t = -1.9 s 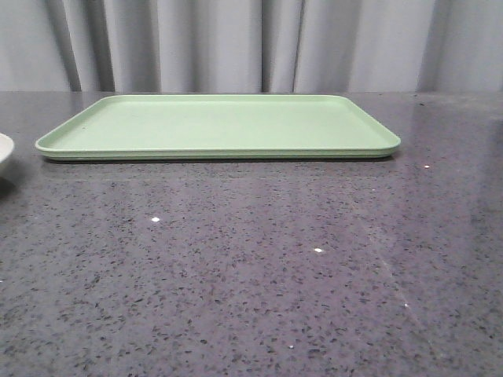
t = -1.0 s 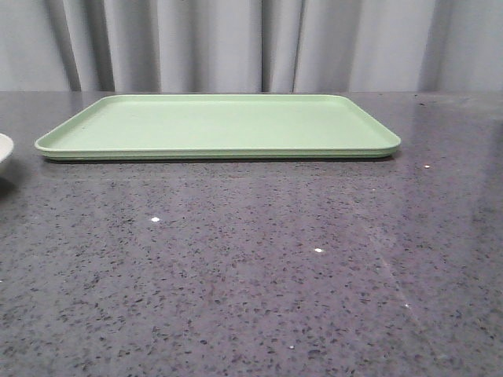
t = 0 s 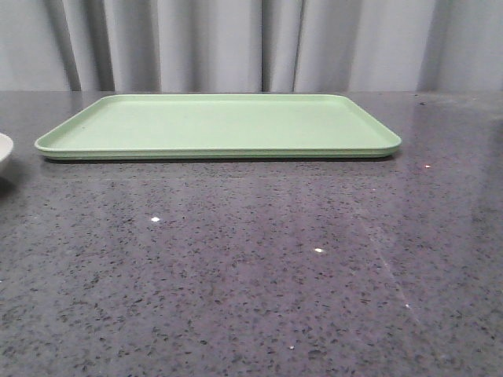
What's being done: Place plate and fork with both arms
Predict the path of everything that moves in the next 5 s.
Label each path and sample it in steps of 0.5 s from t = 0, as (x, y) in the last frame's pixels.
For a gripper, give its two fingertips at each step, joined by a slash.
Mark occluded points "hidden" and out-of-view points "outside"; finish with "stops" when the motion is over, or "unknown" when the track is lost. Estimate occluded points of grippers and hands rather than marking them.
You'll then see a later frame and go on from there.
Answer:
pale pink plate: (5, 149) (5, 149) (5, 149) (5, 149) (5, 149) (5, 149) (3, 148) (5, 154) (68, 121) (145, 79) (197, 63)
robot's left gripper: outside outside outside outside outside outside outside outside outside (11, 25)/(13, 24) (143, 59)/(144, 58)

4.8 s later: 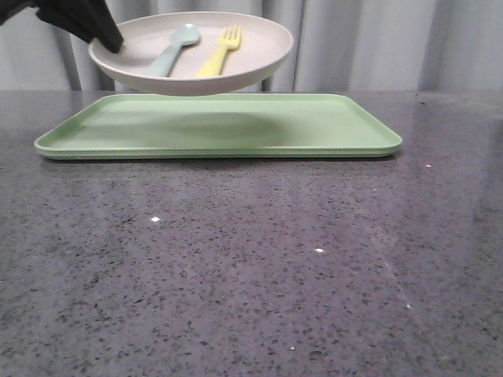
pale pink plate: (192, 53) (204, 78) (216, 102) (222, 114) (225, 119) stops
yellow fork: (219, 53) (229, 78) (238, 103) (244, 115) (247, 118) stops
light blue spoon: (172, 51) (184, 76) (196, 100) (203, 112) (205, 116) stops
robot's left gripper: (109, 47)/(111, 46) (139, 72)/(141, 71) (140, 105)/(141, 104) (136, 106)/(151, 98) (113, 78)/(142, 65) (9, 3)/outside outside stops
robot's right gripper: outside outside outside outside outside outside outside (245, 11)/(288, 20) (238, 88)/(279, 93) (234, 103)/(274, 108) (233, 107)/(274, 112)

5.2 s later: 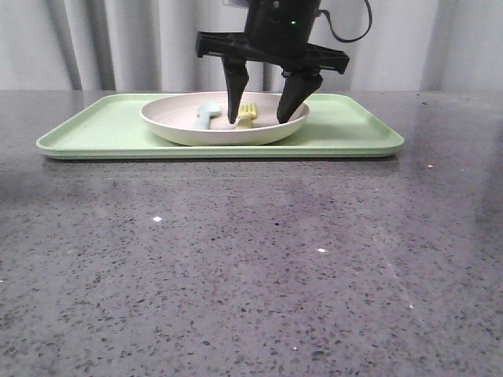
yellow fork: (247, 118) (250, 118) (253, 104) (277, 88) (333, 72) (359, 81) (354, 115) (362, 123) stops
robot's right gripper: (231, 111)/(271, 116) (235, 118)/(261, 121) (242, 106)/(249, 107) (272, 62)/(280, 63) (356, 49)/(363, 50) (357, 73)/(364, 74) (334, 107)/(353, 108) (330, 80)/(369, 83) (353, 12)/(395, 17) outside outside

